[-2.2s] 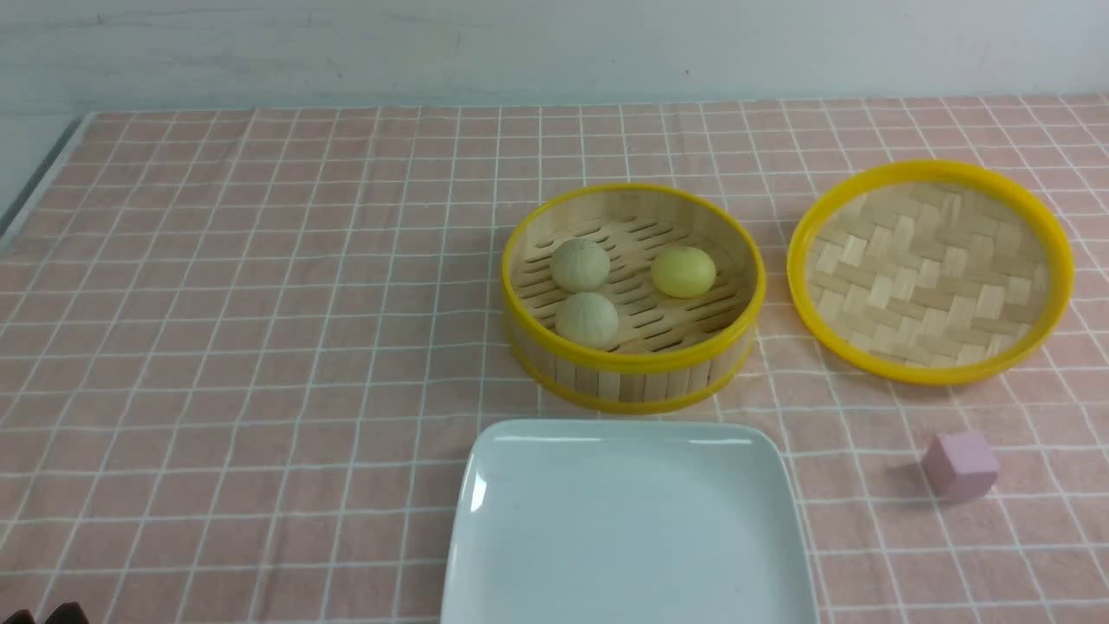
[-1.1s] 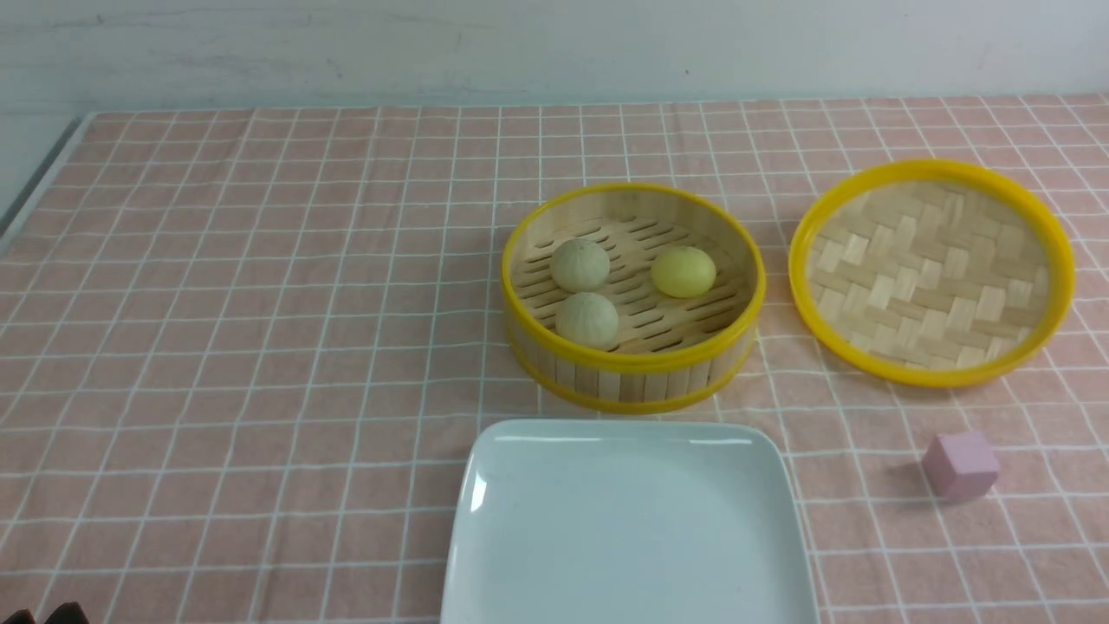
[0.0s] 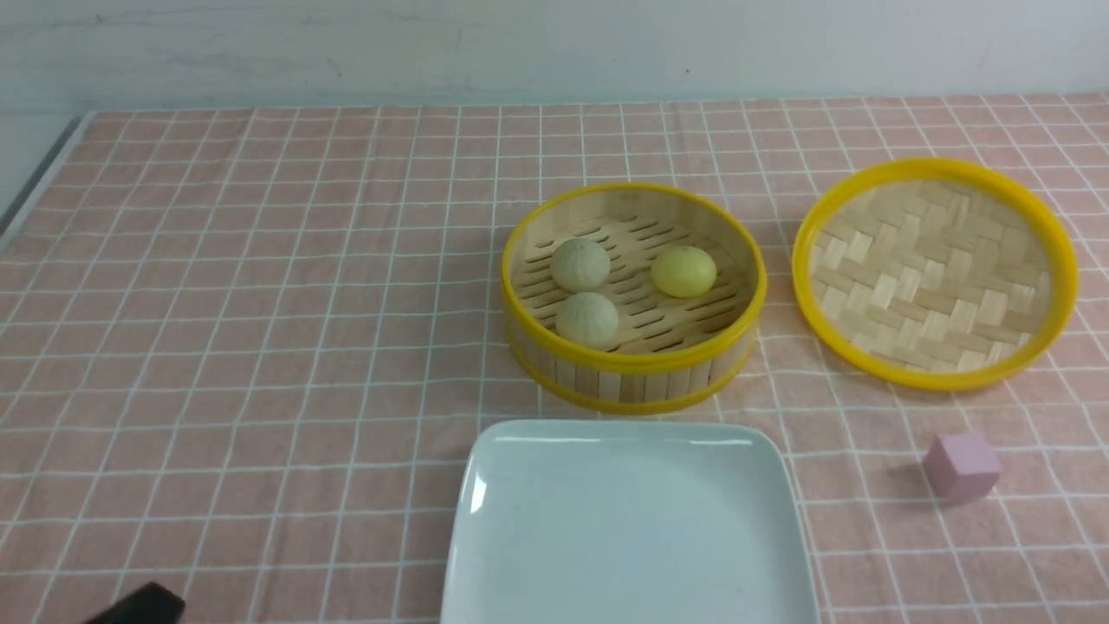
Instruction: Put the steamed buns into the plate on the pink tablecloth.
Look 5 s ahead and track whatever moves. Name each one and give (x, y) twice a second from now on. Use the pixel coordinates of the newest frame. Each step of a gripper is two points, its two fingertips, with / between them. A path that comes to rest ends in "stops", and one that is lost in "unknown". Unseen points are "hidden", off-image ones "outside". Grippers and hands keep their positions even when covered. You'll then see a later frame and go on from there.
yellow steamed bun: (683, 272) (683, 272) (683, 272) (684, 273) (688, 279) (723, 348) (698, 517) (712, 518) stops
robot's left gripper: outside/(164, 603) outside outside outside outside outside outside outside (325, 490)/(326, 490) (566, 314)/(585, 312) (574, 283)/(609, 282)
robot's right gripper: outside outside (772, 428)/(774, 428) (690, 242)/(727, 233) (690, 271)/(696, 269) (721, 333)/(724, 332) (680, 517)/(709, 504) (847, 403)/(890, 375) outside outside outside

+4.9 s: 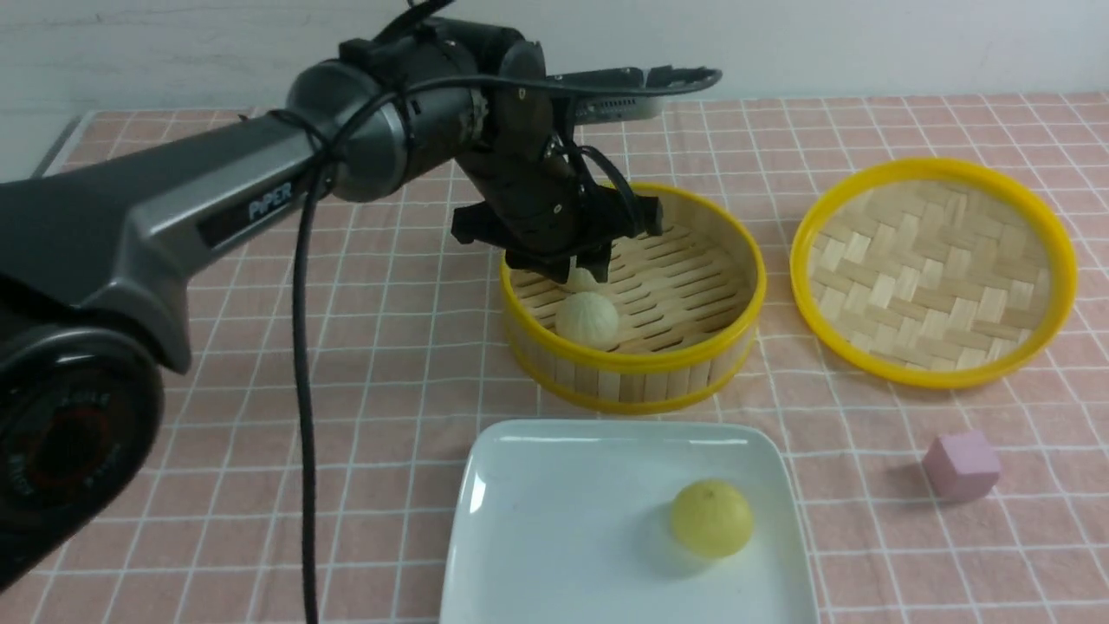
white steamed bun: (587, 321) (574, 220) (568, 281) (579, 470) (590, 483) stops
white steamed bun: (580, 265) (580, 265) (580, 265) (580, 265) hidden (580, 265) (579, 268) (557, 271) (538, 374) (572, 565) (589, 568)
robot's left gripper: (571, 270)/(607, 269) (600, 285)/(604, 285) (492, 153)/(496, 154) (579, 444)/(595, 445) (568, 308)/(614, 305) (574, 198)/(580, 197) (560, 248)/(604, 248) (568, 160)/(572, 160) (522, 384)/(527, 385) (590, 526)/(597, 527) (577, 533)/(613, 536)

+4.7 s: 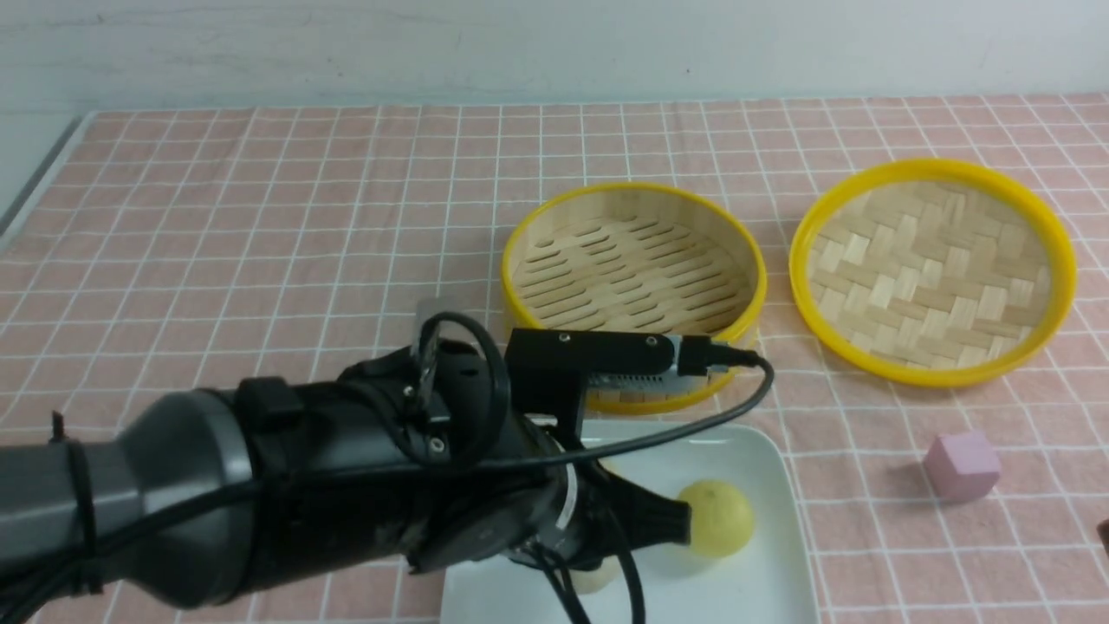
white steamed bun: (582, 556) (594, 575) stops
robot's left gripper: (582, 525)/(591, 526) (569, 537)/(622, 540) (589, 504)/(590, 505) (588, 504)/(589, 504) (587, 503)/(590, 504) (575, 489)/(578, 489) (274, 370)/(279, 371) (255, 415)/(260, 416) (232, 465)/(240, 467) (55, 537)/(66, 538) outside
robot's right gripper: (1107, 540)/outside outside outside outside outside outside outside stops

